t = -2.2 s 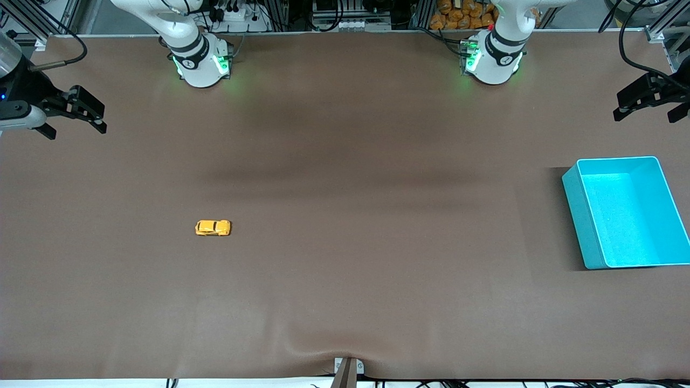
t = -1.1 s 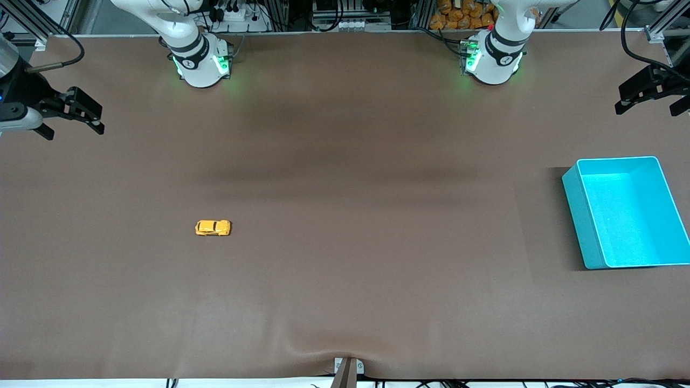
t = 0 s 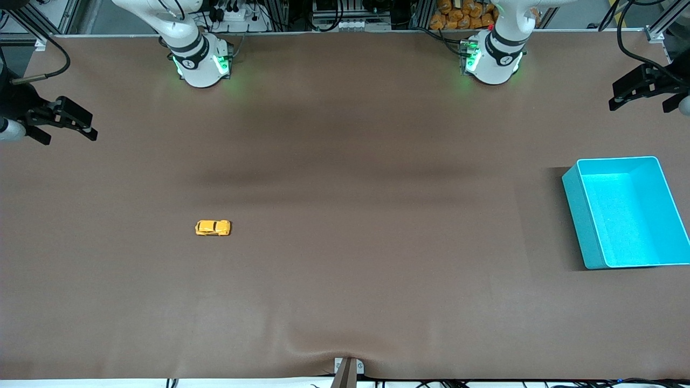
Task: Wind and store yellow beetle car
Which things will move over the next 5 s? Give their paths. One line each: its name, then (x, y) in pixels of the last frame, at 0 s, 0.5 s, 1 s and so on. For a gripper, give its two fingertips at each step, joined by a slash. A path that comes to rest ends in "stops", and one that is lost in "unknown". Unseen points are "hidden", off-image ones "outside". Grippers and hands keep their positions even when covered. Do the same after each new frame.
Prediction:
robot's left gripper: (613, 107)/(662, 108) (610, 109)/(659, 111) (603, 112)/(651, 114) (586, 111)/(635, 115) (576, 124)/(623, 129) (574, 125)/(621, 130) (569, 130)/(615, 135) (571, 131)/(616, 136) (571, 131)/(616, 136) (574, 134)/(619, 139) (578, 148)/(626, 153)
robot's right gripper: (51, 141)/(94, 137) (68, 144)/(112, 136) (123, 167)/(161, 155) (192, 193)/(222, 171) (189, 217)/(204, 188) (206, 229)/(214, 200) (203, 234)/(210, 209) (204, 240)/(210, 216) (209, 240)/(214, 221) stops

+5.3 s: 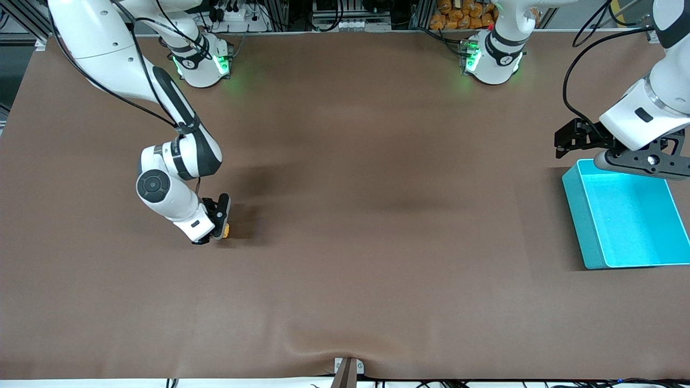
yellow beetle toy car: (211, 228) (203, 228) (181, 230) (162, 230) (167, 232) (188, 233) (286, 238) (410, 240) (484, 238) (550, 236) (550, 236)
robot's left gripper: (560, 154)/(607, 162) (564, 149)/(611, 157) (578, 133)/(624, 140) (560, 132)/(606, 141) (560, 131)/(606, 140) (561, 132)/(606, 140) (569, 127)/(615, 134) (570, 128)/(617, 135) (578, 152)/(622, 155) (573, 168)/(609, 158) (586, 189)/(609, 166)
robot's right gripper: (211, 236)/(214, 223) (203, 236)/(206, 223) (181, 236)/(183, 223) (162, 237)/(165, 224) (141, 236)/(145, 224) (129, 247)/(136, 221) (105, 260)/(113, 229) (52, 247)/(68, 210) (10, 229)/(36, 191) outside/(6, 188) outside/(19, 195)

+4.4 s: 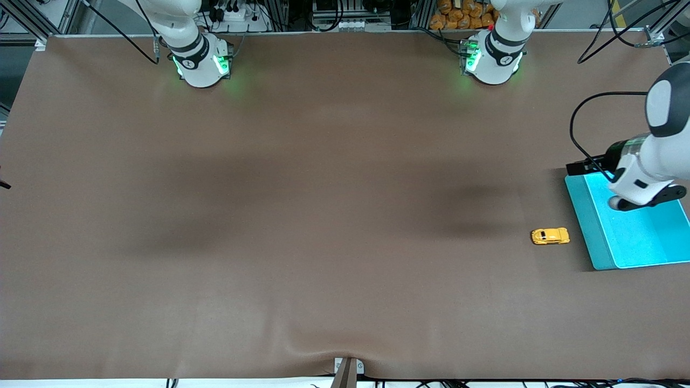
yellow beetle toy car: (550, 236) (550, 236) (550, 236) (550, 236) (550, 236) (550, 236) (551, 237) (554, 239) (576, 229) (619, 214) (636, 206)
robot's left gripper: (570, 167)/(607, 158) (587, 186)/(612, 165) (578, 202)/(590, 175) (588, 216)/(588, 187) (567, 234)/(563, 206) (562, 244)/(558, 217) (553, 252)/(549, 226) (553, 248)/(551, 235) (578, 236)/(581, 222) (619, 217)/(628, 207) (629, 205)/(642, 199)
robot's right gripper: outside/(6, 187) outside/(18, 196) outside/(19, 180) (6, 177)/(52, 174) (26, 159)/(71, 157) stops

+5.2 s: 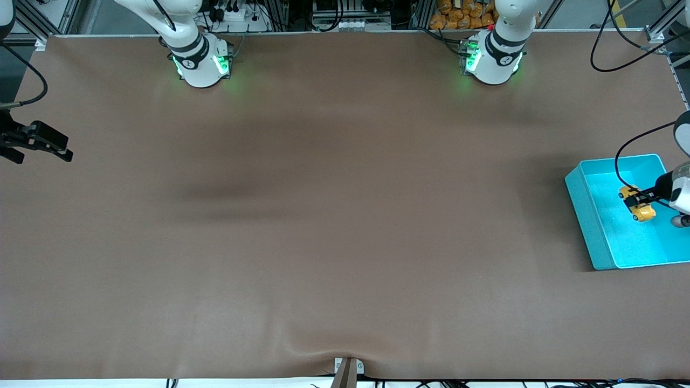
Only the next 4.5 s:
yellow beetle toy car: (637, 204) (633, 203) (628, 206) (622, 209) stops
robot's left gripper: (628, 204)/(643, 199) (626, 202)/(640, 199) (620, 205)/(634, 203) (620, 209)/(646, 206) (633, 216)/(669, 214) (626, 207)/(665, 206) (603, 184)/(646, 184) (600, 160)/(645, 159) (598, 136)/(645, 135) (598, 128)/(645, 128)

